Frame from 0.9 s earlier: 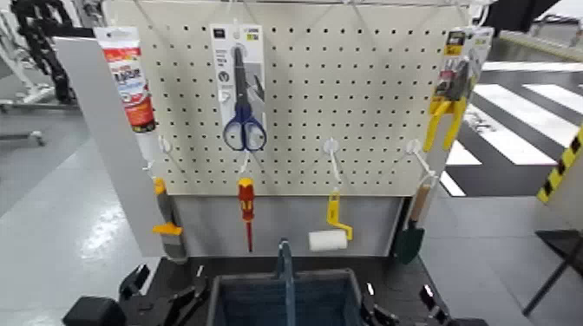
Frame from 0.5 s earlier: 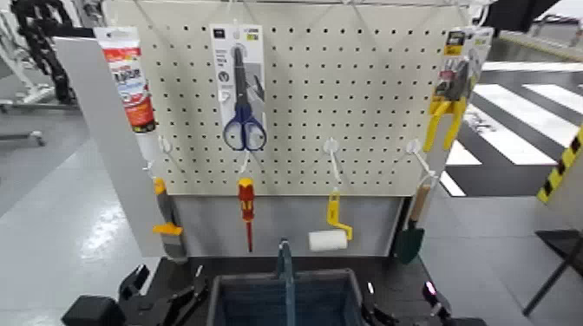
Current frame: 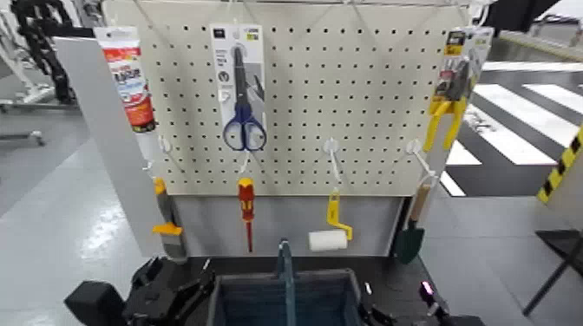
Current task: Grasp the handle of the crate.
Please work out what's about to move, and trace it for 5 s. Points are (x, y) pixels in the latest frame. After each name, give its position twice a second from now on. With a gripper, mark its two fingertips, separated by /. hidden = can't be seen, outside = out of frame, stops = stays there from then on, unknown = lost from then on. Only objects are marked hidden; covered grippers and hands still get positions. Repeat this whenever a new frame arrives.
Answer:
robot's left gripper: (160, 264)/(211, 267) (190, 257)/(231, 260) (216, 262)/(243, 258) (238, 289)/(253, 273) (260, 296)/(266, 275) (272, 292)/(273, 269) (286, 285)/(286, 262) (300, 276)/(300, 266) (304, 274)/(303, 273) (313, 276)/(313, 275) (324, 282)/(324, 281)

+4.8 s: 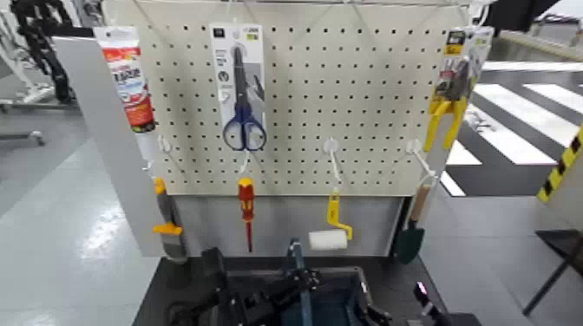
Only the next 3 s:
gray crate with blue handle: (297, 303) (298, 308) (299, 312) (302, 316) stops
robot's left gripper: (320, 278)/(320, 277) (326, 288)/(326, 287) (330, 295)/(330, 294) (337, 303)/(337, 302) stops

